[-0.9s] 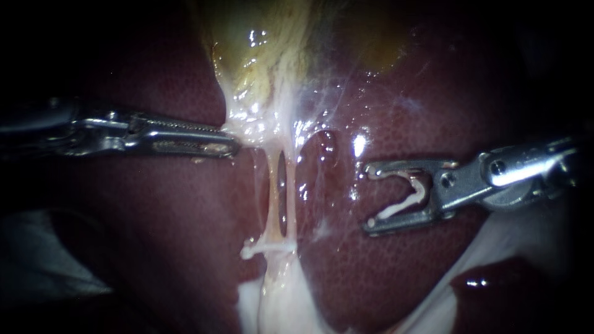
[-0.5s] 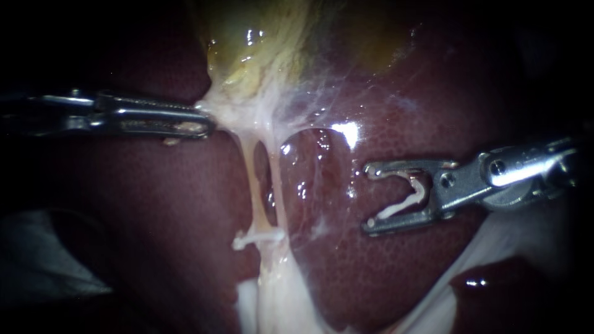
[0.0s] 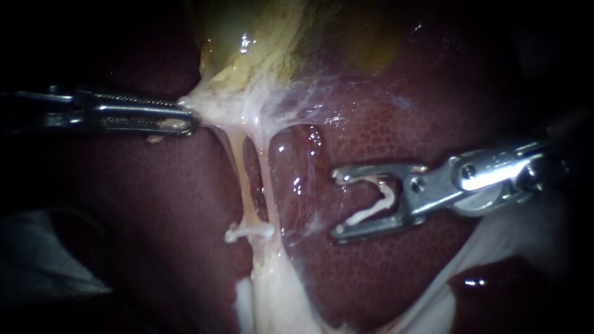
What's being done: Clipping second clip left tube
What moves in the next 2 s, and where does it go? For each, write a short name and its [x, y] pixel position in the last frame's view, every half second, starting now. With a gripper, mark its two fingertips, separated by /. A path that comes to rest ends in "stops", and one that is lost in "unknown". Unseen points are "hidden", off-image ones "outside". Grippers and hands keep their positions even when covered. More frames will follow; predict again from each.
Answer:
open white surgical clip: [368, 199] [316, 205] [287, 212] [269, 216] [247, 231]
closed white surgical clip: [250, 232] [251, 233] [251, 233] [250, 236] [246, 245]
right gripper: [332, 174]/[332, 235] [281, 181]/[278, 239] [257, 191]/[251, 243] [241, 196]/[236, 247] [209, 216]/[216, 265]

